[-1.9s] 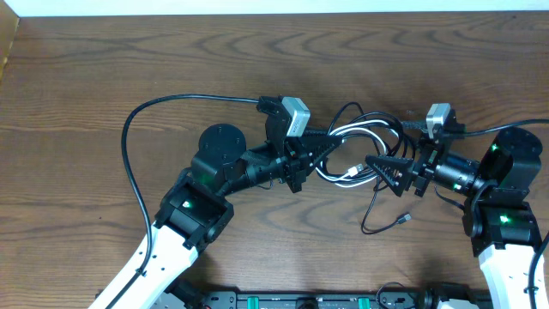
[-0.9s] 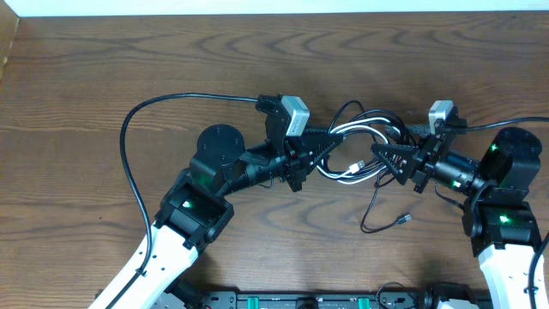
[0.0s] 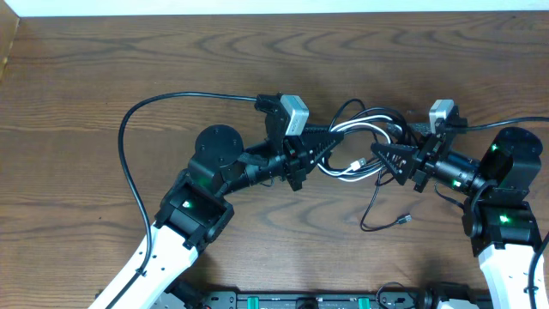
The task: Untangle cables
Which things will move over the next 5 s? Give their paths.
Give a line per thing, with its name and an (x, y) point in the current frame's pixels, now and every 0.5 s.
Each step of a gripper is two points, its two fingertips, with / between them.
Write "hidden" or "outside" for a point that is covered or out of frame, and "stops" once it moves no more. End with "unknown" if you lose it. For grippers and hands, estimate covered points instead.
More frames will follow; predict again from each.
black cable: (368, 151) (368, 148) (367, 148) (366, 146) (365, 143) (365, 141) (366, 138) stops
white cable: (359, 146) (359, 142) (357, 141) (357, 138) (355, 136) (357, 134) (359, 131) stops
robot's left gripper: (341, 132)/(342, 133) (341, 130)/(343, 132) (338, 124)/(347, 137) (322, 106)/(349, 141) (295, 94)/(327, 122) (295, 97)/(326, 125) (295, 99)/(326, 126) (291, 120)/(322, 141) (297, 127)/(314, 139) (303, 129)/(319, 140) (311, 136)/(325, 149)
robot's right gripper: (372, 145)/(386, 129) (376, 136)/(376, 136) (375, 135)/(375, 135) (377, 133)/(377, 133) (377, 132)/(377, 132) (379, 130)/(379, 130) stops

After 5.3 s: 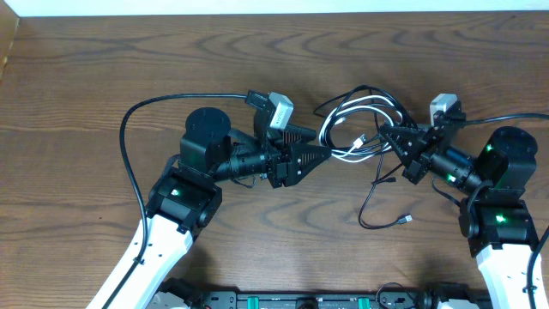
robot's left gripper: (317, 134)/(330, 151) (317, 135)/(331, 154) (320, 137)/(332, 149) (327, 140)/(328, 141) (325, 137)/(326, 138) (298, 133)/(299, 133) (297, 132)/(298, 132) (296, 131)/(297, 132) (296, 132)/(297, 132) (301, 139)/(302, 138) (298, 148)/(308, 132)

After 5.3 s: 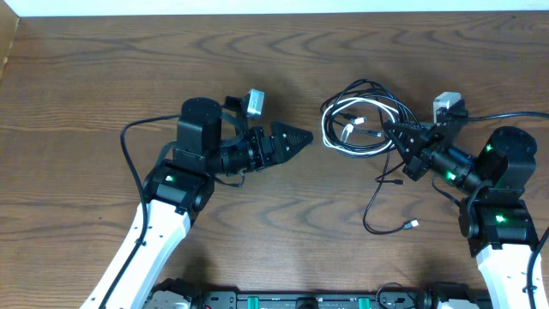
black cable: (371, 135) (371, 134) (371, 132) (366, 138) (363, 147) (361, 146) (365, 139) (365, 138) (364, 139) (363, 141) (362, 144)
white cable: (356, 125) (356, 123) (356, 119) (350, 125) (341, 137) (344, 137) (348, 128) (349, 128) (349, 130) (349, 132) (348, 135)
robot's left gripper: (290, 144)/(311, 137) (290, 147)/(324, 151) (286, 138)/(322, 143) (287, 131)/(324, 136) (264, 129)/(304, 129) (226, 142)/(267, 137) (236, 139)/(279, 136) (272, 140)/(309, 142) (304, 138)/(336, 142) (318, 136)/(339, 138) (328, 134)/(330, 134)
robot's right gripper: (386, 124)/(386, 124) (386, 123)/(386, 123) (384, 121)/(384, 121) (377, 127)/(377, 127) (371, 138)/(371, 138) (371, 137)/(371, 137) (375, 129)/(375, 129) (375, 130)/(375, 130) (375, 131)/(375, 131) stops

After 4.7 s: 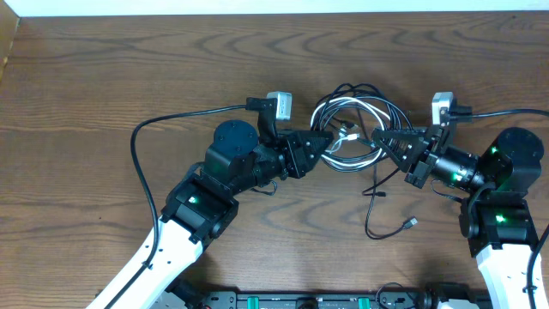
black cable: (363, 142) (361, 146) (352, 154) (347, 161) (347, 165) (351, 166) (346, 168) (328, 163) (338, 166) (349, 170) (356, 171)
white cable: (349, 133) (347, 136) (339, 142) (332, 150) (333, 156) (340, 163) (331, 164) (311, 153) (322, 158) (333, 164) (342, 164)
robot's left gripper: (327, 134)/(331, 135) (328, 134)/(330, 134) (327, 135)/(328, 135) (325, 141)/(326, 141) (325, 149)/(326, 150) (335, 159)/(336, 160) (337, 163)/(338, 165) (304, 138)/(306, 139) (298, 129)/(299, 130) (324, 139)/(325, 140) (348, 157)/(349, 158)
robot's right gripper: (373, 133)/(373, 133) (370, 138)/(377, 129) (377, 137)/(389, 134) (382, 139)/(398, 137) (379, 144)/(404, 139) (377, 143)/(404, 135) (385, 139)/(411, 138) (389, 137)/(418, 139) (363, 144)/(384, 133) (345, 151)/(367, 137) (359, 149)/(388, 147)

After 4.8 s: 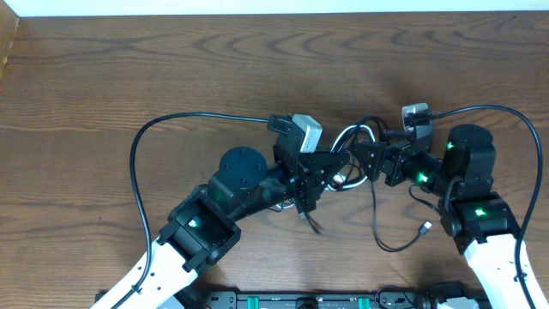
black cable: (355, 172) (357, 170) (356, 173) (360, 167) (358, 159) (342, 148) (310, 139) (295, 138) (285, 146) (296, 153) (313, 160)
white cable: (340, 167) (347, 160) (353, 158) (360, 152) (362, 150) (347, 146) (313, 140) (299, 138) (282, 146) (291, 153) (307, 159)
robot's left gripper: (347, 154)/(349, 155) (343, 155)/(344, 156) (334, 154)/(335, 156) (324, 148)/(326, 149) (307, 139)/(308, 140) (268, 128)/(270, 129) (223, 121)/(226, 121) (214, 120)/(216, 120) (234, 125)/(236, 125) (294, 145)/(295, 146) (326, 163)/(327, 164)
robot's right gripper: (353, 145)/(379, 138) (367, 147)/(396, 146) (381, 151)/(412, 155) (404, 148)/(436, 158) (406, 149)/(438, 159) (408, 150)/(439, 162) (410, 149)/(442, 163) (404, 149)/(438, 161) (383, 151)/(408, 138) (376, 165)/(391, 139) (344, 186)/(355, 152)

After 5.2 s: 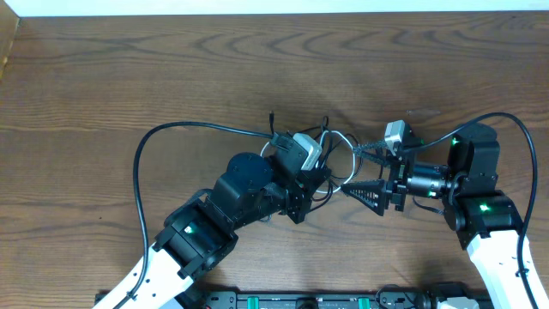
black cable: (319, 163) (314, 178) (300, 221) (300, 221) (300, 221) (300, 221) (300, 221) (300, 219) (300, 216) stops
white cable: (314, 161) (312, 179) (302, 227) (302, 227) (302, 227) (302, 227) (302, 227) (301, 226) (301, 224) stops
robot's left gripper: (329, 170)/(330, 172) (311, 160)/(334, 179) (260, 155)/(288, 166) (249, 183)/(281, 198) (253, 187)/(279, 209) (268, 194)/(285, 223) (278, 208)/(279, 209) (287, 173)/(288, 174) (289, 157)/(290, 158) (289, 157)/(290, 158) (263, 141)/(286, 156)
robot's right gripper: (342, 185)/(353, 152) (342, 182)/(354, 151) (342, 182)/(355, 151) (342, 181)/(356, 149) (342, 181)/(358, 148) (342, 179)/(359, 147) (345, 174)/(357, 152) (349, 170)/(363, 154) (326, 169)/(343, 145) (293, 177)/(307, 152) (282, 208)/(294, 181)

